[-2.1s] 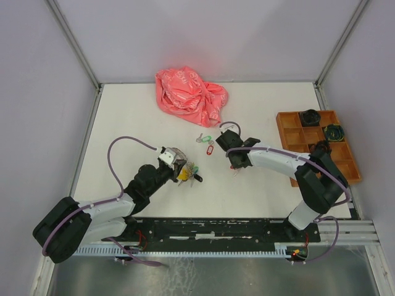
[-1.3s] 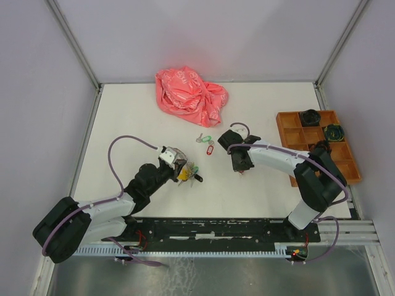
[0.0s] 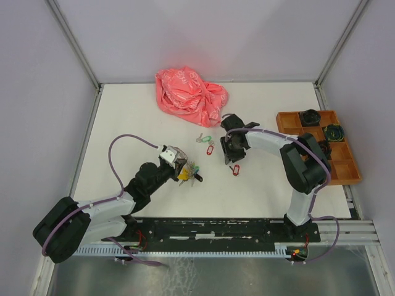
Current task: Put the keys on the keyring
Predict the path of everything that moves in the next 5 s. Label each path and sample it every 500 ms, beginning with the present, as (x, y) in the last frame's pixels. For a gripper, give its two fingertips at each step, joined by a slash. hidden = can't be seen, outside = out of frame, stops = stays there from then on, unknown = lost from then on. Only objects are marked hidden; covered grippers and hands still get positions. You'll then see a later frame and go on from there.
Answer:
key with red tag: (235, 170) (233, 174) (231, 179) (230, 182) (230, 182) (230, 183) (231, 180) (233, 177) stops
robot's right gripper: (227, 162)/(233, 161) (238, 175)/(244, 174) (230, 181)/(239, 179) (223, 176)/(229, 172) (225, 180)/(229, 177) (228, 180)/(228, 180) (227, 174)/(227, 174) (223, 171)/(223, 171) (223, 166)/(226, 165) (222, 172)/(227, 168) (224, 172)/(227, 169)

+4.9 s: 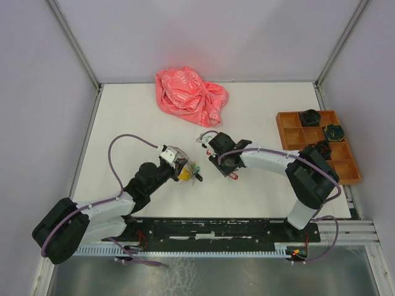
key with red tag: (232, 175) (233, 175) (233, 174) (233, 171) (235, 167) (235, 166) (235, 166) (235, 166) (235, 166) (231, 166) (230, 167)
robot's right gripper: (224, 173)/(227, 169) (226, 173)/(228, 171) (227, 168)/(227, 168) (227, 165)/(227, 165) (231, 157)/(231, 157) (225, 156)/(232, 154) (226, 166)/(230, 162) (228, 165)/(231, 162) (230, 163)/(230, 163) (226, 164)/(226, 164) (224, 167)/(224, 167)

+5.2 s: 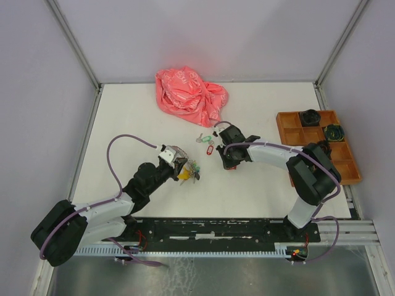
large keyring with tagged keys: (186, 166) (186, 166) (186, 166) (186, 166) (186, 166) (186, 166) (188, 167) (196, 168) (201, 167) (200, 169) (202, 173)
key with red tag: (231, 167) (231, 167) (231, 167) (231, 167) (231, 167) (232, 167) (228, 163) (228, 154) (225, 161) (216, 165) (211, 170)
robot's left gripper: (187, 159)/(187, 159) (187, 159)/(187, 159) (187, 159)/(187, 159) (187, 159)/(187, 159) (187, 159)/(187, 159) (187, 159)/(187, 159) (190, 160)/(190, 160) (197, 164)/(197, 164) (201, 164)/(201, 164) (200, 167)/(200, 167) (201, 170)/(201, 170)
robot's right gripper: (225, 166)/(226, 166) (224, 165)/(228, 164) (224, 164)/(228, 162) (225, 167)/(228, 165) (226, 166)/(227, 166) (227, 167)/(227, 167) (228, 160)/(228, 160) (228, 149)/(228, 149) (225, 157)/(225, 157) (214, 162)/(214, 162) (211, 167)/(211, 167)

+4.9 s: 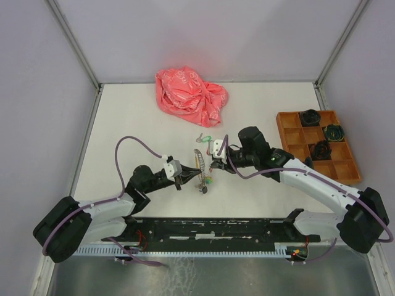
key with red tag: (211, 170) (211, 174) (210, 176) stops
robot's right gripper: (210, 166)/(210, 166) (210, 171)/(210, 171) (209, 173)/(209, 173) stops

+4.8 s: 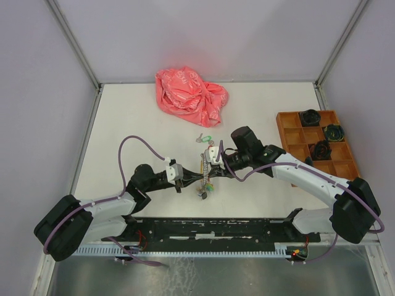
large keyring with tagged keys: (205, 177) (205, 177) (206, 178) (207, 178) (207, 177) (203, 172) (197, 167) (194, 164) stops
key with red tag: (209, 178) (209, 178) (209, 179) (209, 178) (210, 178) (212, 179) (219, 182) (222, 178) (221, 169) (222, 166) (224, 167)
robot's left gripper: (203, 176)/(203, 176) (204, 177)/(204, 177) (204, 177)/(204, 177) (205, 175)/(205, 175) (205, 174)/(205, 174) (204, 171)/(204, 171) (196, 163)/(196, 163) (193, 160)/(193, 160) stops
robot's right gripper: (208, 176)/(208, 176) (208, 176)/(208, 176) (207, 177)/(207, 177) (207, 176)/(207, 176) (207, 175)/(207, 175) (207, 173)/(207, 173) (216, 178)/(216, 178) (222, 170)/(222, 170) (222, 161)/(222, 161) (218, 155)/(224, 151) (226, 157)/(231, 154)

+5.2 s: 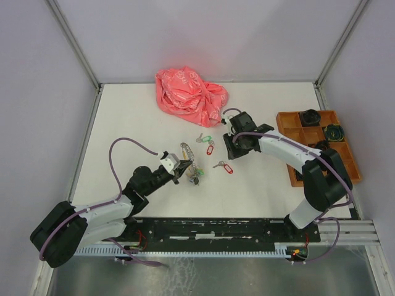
large keyring with tagged keys: (192, 165) (192, 165) (192, 165) (193, 166) (193, 166) (193, 166) (194, 165) (198, 168) (200, 168) (202, 171) (206, 174)
key with red tag: (224, 167) (224, 167) (224, 167) (224, 167) (224, 167) (223, 168) (224, 166) (218, 163) (218, 164) (217, 170) (213, 175)
robot's left gripper: (192, 161)/(192, 161) (192, 161)/(192, 161) (192, 161)/(192, 161) (192, 162)/(192, 162) (192, 162)/(192, 162) (192, 162)/(192, 162) (193, 162)/(193, 162) (198, 168)/(198, 168) (199, 165)/(199, 165) (201, 169)/(201, 169) (204, 172)/(204, 172)
robot's right gripper: (229, 158)/(233, 156) (225, 161)/(228, 160) (225, 162)/(227, 161) (225, 163)/(226, 162) (225, 163)/(226, 163) (225, 163)/(225, 163) (225, 160)/(225, 160) (221, 158)/(221, 158) (220, 155)/(220, 155) (221, 165)/(221, 165) (214, 173)/(214, 173)

